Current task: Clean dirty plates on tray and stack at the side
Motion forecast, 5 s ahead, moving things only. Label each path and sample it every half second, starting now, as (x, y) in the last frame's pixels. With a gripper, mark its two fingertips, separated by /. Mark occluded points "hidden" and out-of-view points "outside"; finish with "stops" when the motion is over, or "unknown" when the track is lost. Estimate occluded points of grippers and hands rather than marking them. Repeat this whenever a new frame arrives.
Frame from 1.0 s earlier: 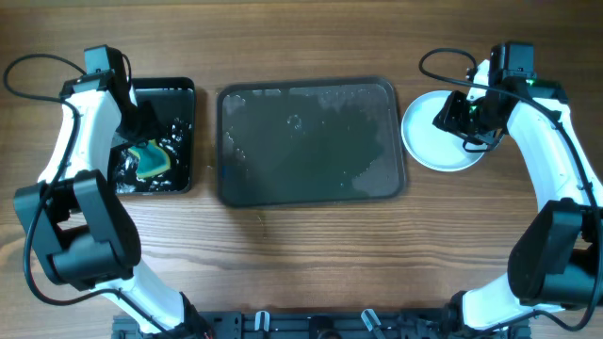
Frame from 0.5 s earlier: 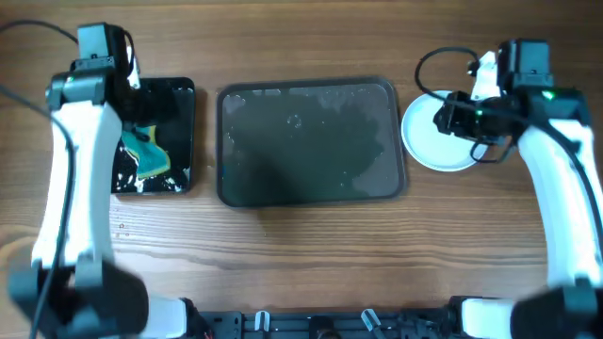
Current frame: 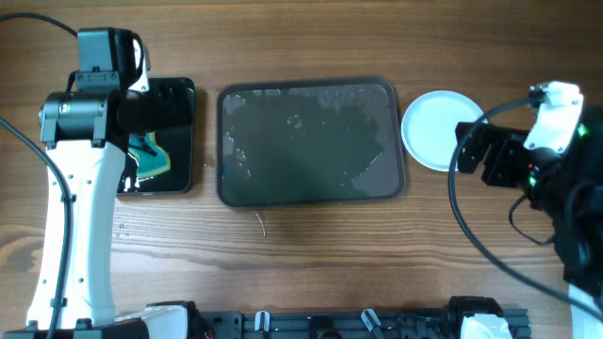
robot's left gripper: (128, 113)/(183, 103) (128, 113)/(182, 103) (128, 113)/(183, 103) (128, 113)/(183, 103) (128, 113)/(183, 103) (128, 113)/(183, 103) (114, 91)/(172, 80) (134, 154)/(188, 148) (154, 177)/(204, 176) (158, 183)/(207, 181) (159, 180)/(207, 179)
robot's right gripper: (461, 128)/(516, 141) (459, 130)/(514, 144) (449, 136)/(510, 124) (423, 173)/(471, 166) (423, 175)/(468, 172) stops

